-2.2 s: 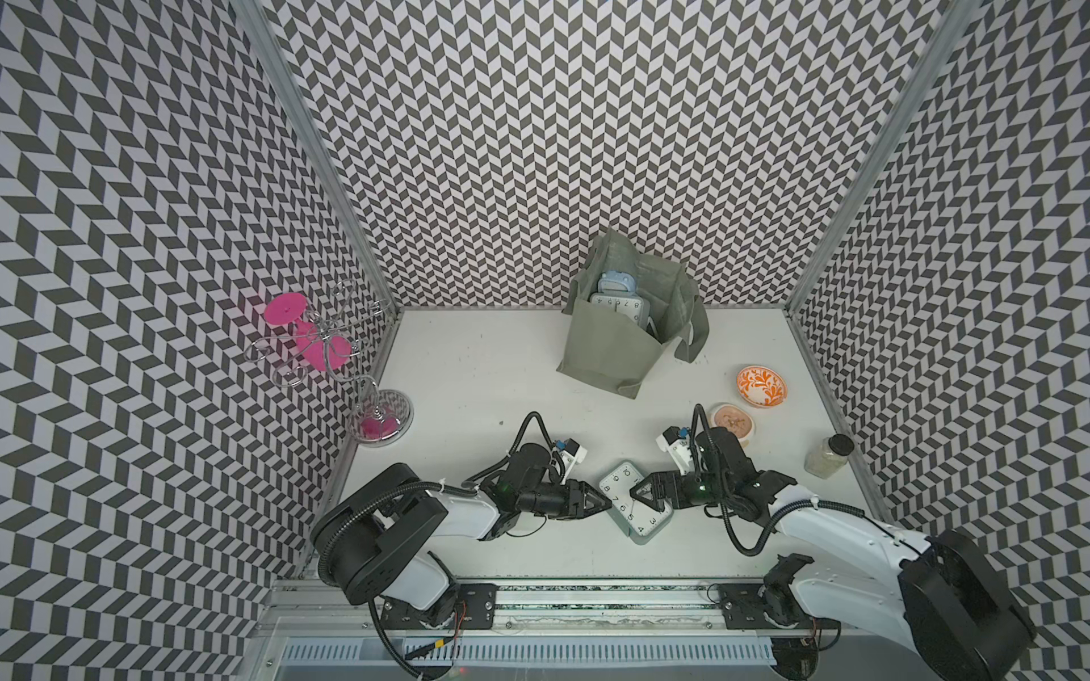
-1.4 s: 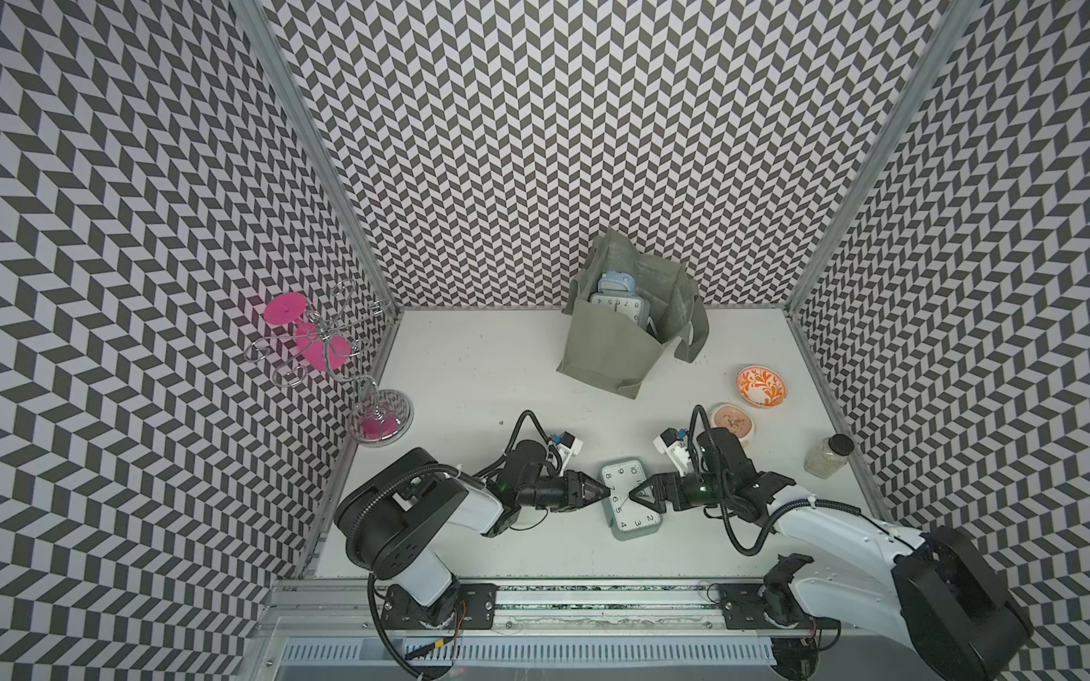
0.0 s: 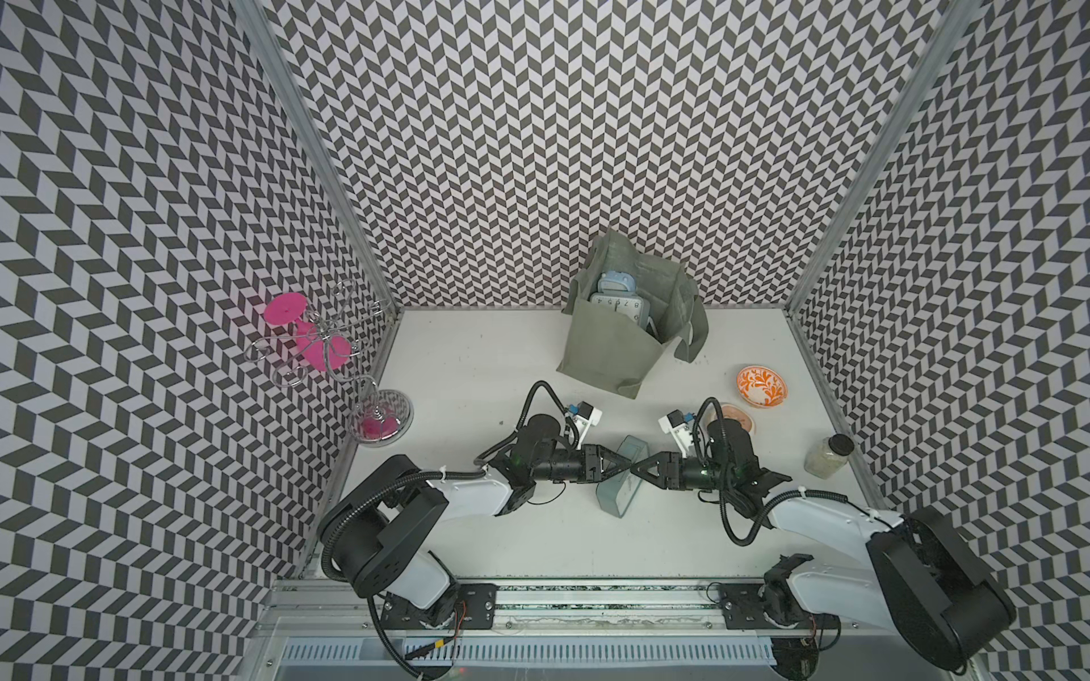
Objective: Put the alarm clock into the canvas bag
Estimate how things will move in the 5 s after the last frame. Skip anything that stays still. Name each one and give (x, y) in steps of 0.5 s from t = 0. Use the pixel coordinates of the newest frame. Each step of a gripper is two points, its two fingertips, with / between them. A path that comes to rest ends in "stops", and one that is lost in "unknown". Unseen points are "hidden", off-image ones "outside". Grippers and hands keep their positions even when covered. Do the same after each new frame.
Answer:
grey-green square alarm clock: (623, 477) (626, 478) (625, 480) (621, 477) (619, 393) (620, 292) (631, 259) (640, 270) (638, 274) (636, 282) (633, 288)
left gripper: (632, 461)/(625, 470) (643, 454)/(636, 463) (663, 455)/(651, 470) (646, 462)/(631, 460) (636, 388)/(619, 382) (632, 297)/(614, 292) (639, 263)/(625, 263) (647, 274)/(633, 271) (642, 279)/(630, 272) (637, 289)/(629, 279) (634, 299)/(627, 286)
right gripper: (630, 470)/(639, 463) (650, 464)/(661, 457) (668, 453)/(688, 449) (668, 453)/(688, 449) (671, 412)/(694, 409) (676, 354)/(700, 351) (681, 301)/(698, 298) (674, 305)/(687, 300) (673, 303)/(681, 298) stops

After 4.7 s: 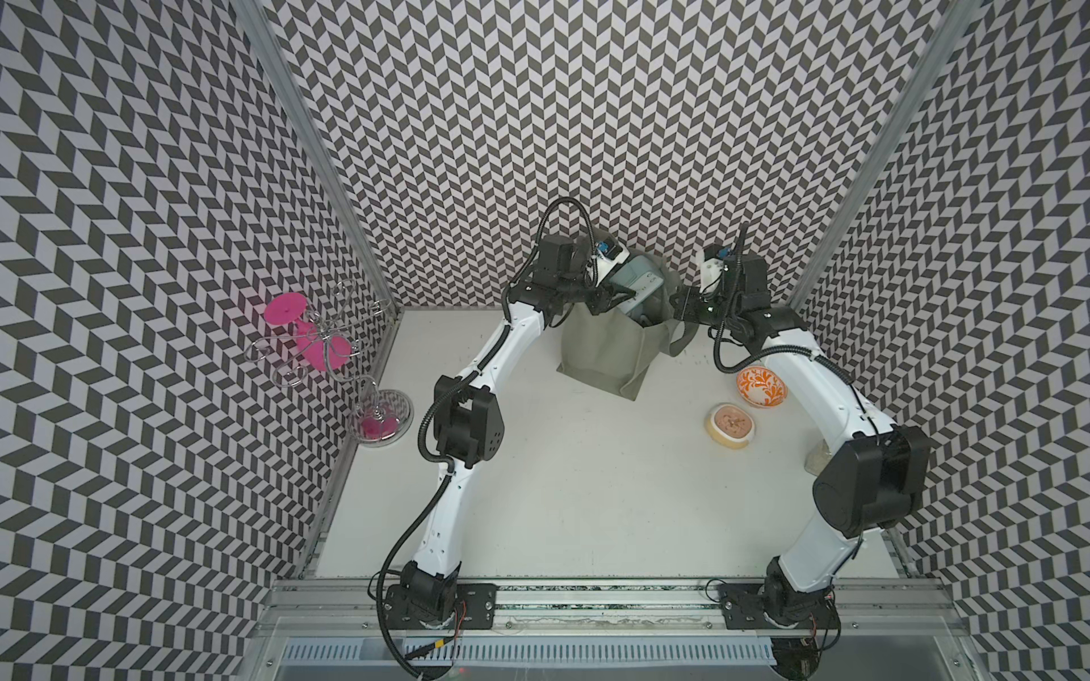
grey-green square alarm clock: (637, 286) (630, 290) (625, 289) (624, 305) (623, 315) (623, 315) hidden hidden hidden hidden hidden
left gripper: (637, 295)/(630, 283) (632, 301)/(625, 288) (622, 300)/(617, 286) (602, 273)/(596, 265) (584, 259)/(579, 254) (571, 278)/(567, 272) (562, 279)/(560, 274) (558, 275)/(552, 269) (557, 296)/(536, 294) (554, 360)/(525, 359) (562, 395)/(531, 392)
right gripper: (669, 301)/(674, 296) (667, 303)/(672, 298) (666, 303)/(671, 298) (667, 302)/(672, 297) (668, 301)/(673, 296) (668, 301)/(673, 296) (662, 286)/(667, 281) (660, 277)/(669, 273) (690, 342)/(706, 336) (710, 399)/(724, 391) (700, 411)/(712, 402)

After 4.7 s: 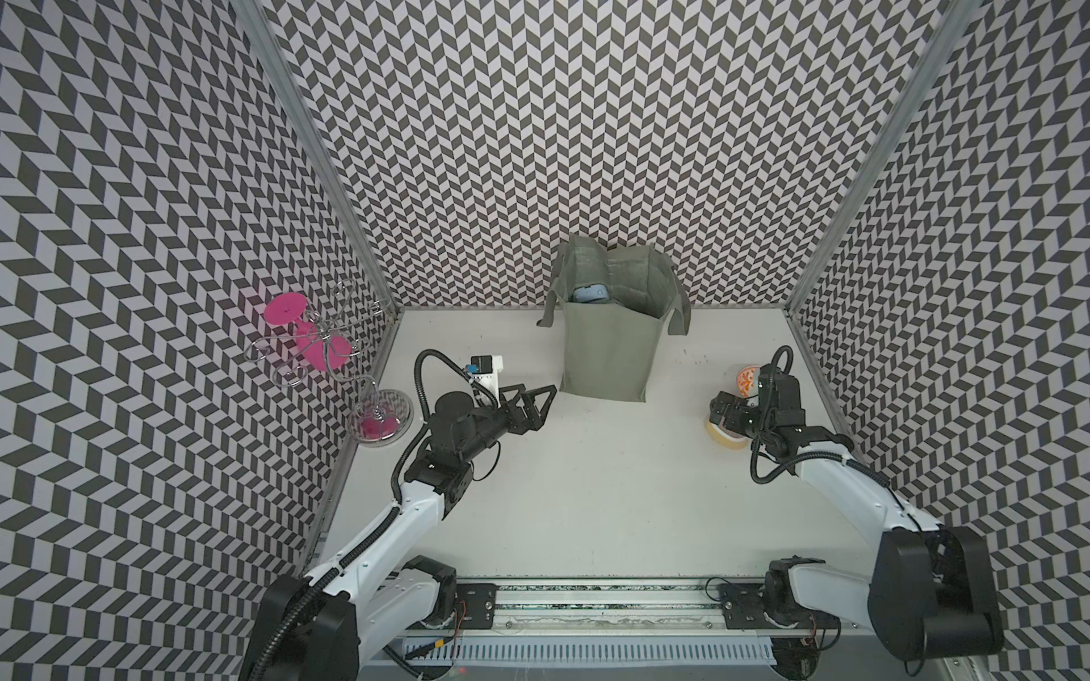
round peach alarm clock: (731, 424) (710, 433) (690, 443) (670, 451) (654, 458) (638, 465) (631, 466) (629, 467) (634, 470) (637, 460) (664, 359)
left gripper: (557, 388)/(525, 386) (567, 401)/(536, 398) (577, 414)/(547, 409) (588, 428)/(561, 421) (602, 442)/(582, 434) (616, 456)/(602, 448) (618, 459)/(608, 451) (615, 456)/(608, 451) (616, 455)/(610, 451) (612, 453)/(604, 448) (600, 379)/(571, 378)
right gripper: (710, 405)/(722, 397) (692, 416)/(703, 407) (673, 426)/(684, 417) (658, 438)/(669, 427) (655, 450)/(666, 440) (652, 463)/(663, 453) (645, 466)/(657, 456) (638, 463)/(650, 453) (627, 456)/(644, 449) (627, 447)/(643, 442) (657, 351)/(676, 351)

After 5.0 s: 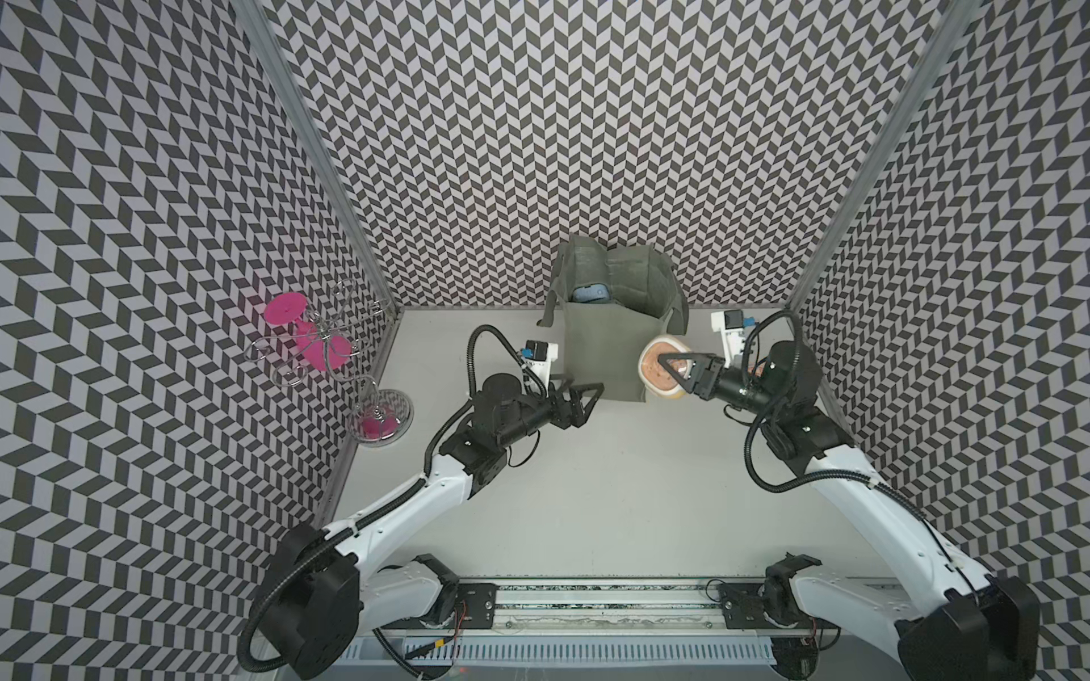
round peach alarm clock: (664, 366) (661, 264) (639, 230) (635, 250) (630, 269) (616, 291) (604, 307) (597, 312) stops
left gripper: (603, 386)/(574, 385) (557, 279)/(534, 281) (567, 259)/(552, 257) (571, 264)/(560, 260) (586, 269)/(579, 264) (591, 270)/(585, 265) (592, 271)/(587, 266) (588, 271)/(582, 266) stops
right gripper: (657, 358)/(676, 358) (653, 253)/(670, 254) (625, 223)/(642, 223) (620, 245)/(635, 243) (617, 266)/(632, 262) (608, 290)/(621, 283) (607, 295)/(622, 285) (629, 281)/(646, 271) (670, 282)/(683, 275) (678, 281)/(684, 276) (682, 278)/(687, 273)

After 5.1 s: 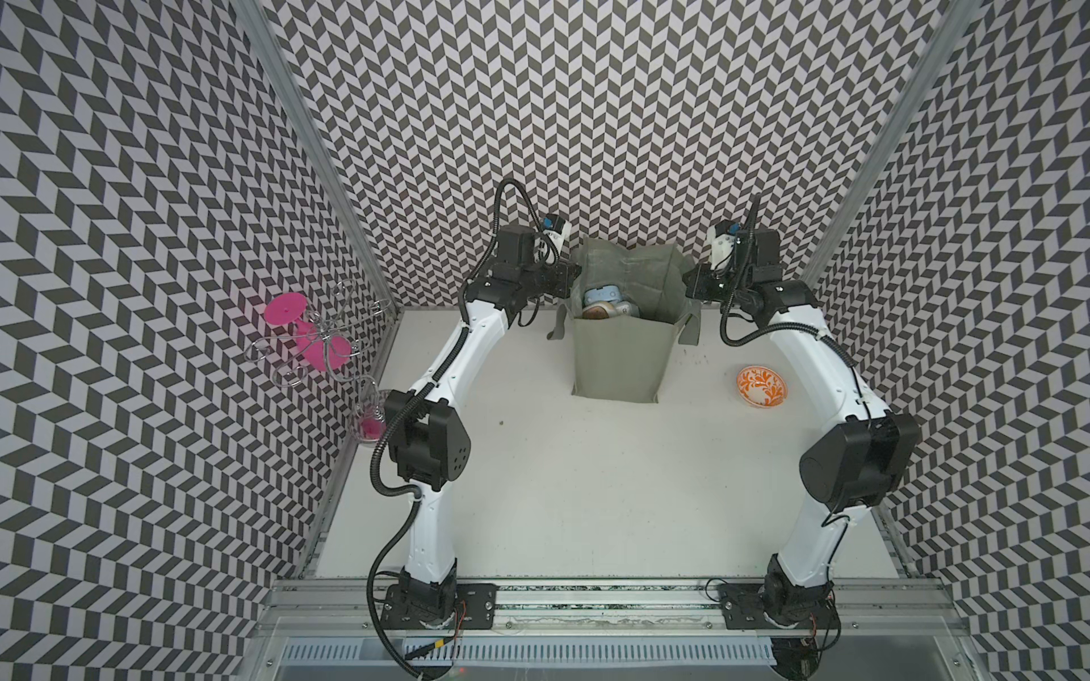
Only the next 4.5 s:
left gripper: (581, 271)/(576, 266) (586, 247)/(564, 247) (498, 313)/(452, 324) (470, 390)/(426, 398) (468, 397)/(424, 403) (469, 390)/(425, 395) stops
right gripper: (683, 278)/(688, 272) (703, 269)/(726, 266) (740, 335)/(782, 346) (722, 375)/(763, 381) (711, 388)/(753, 391) stops

